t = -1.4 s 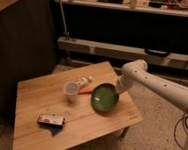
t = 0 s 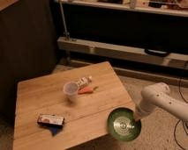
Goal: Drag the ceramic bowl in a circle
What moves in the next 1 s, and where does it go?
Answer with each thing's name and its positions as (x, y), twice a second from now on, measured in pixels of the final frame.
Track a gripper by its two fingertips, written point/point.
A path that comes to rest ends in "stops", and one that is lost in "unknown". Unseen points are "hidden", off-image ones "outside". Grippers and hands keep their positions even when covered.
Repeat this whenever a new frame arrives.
green ceramic bowl: (124, 124) (100, 128) (83, 119)
robot's right gripper: (131, 120)/(130, 120) (106, 119)/(105, 120) (91, 104)/(90, 105)

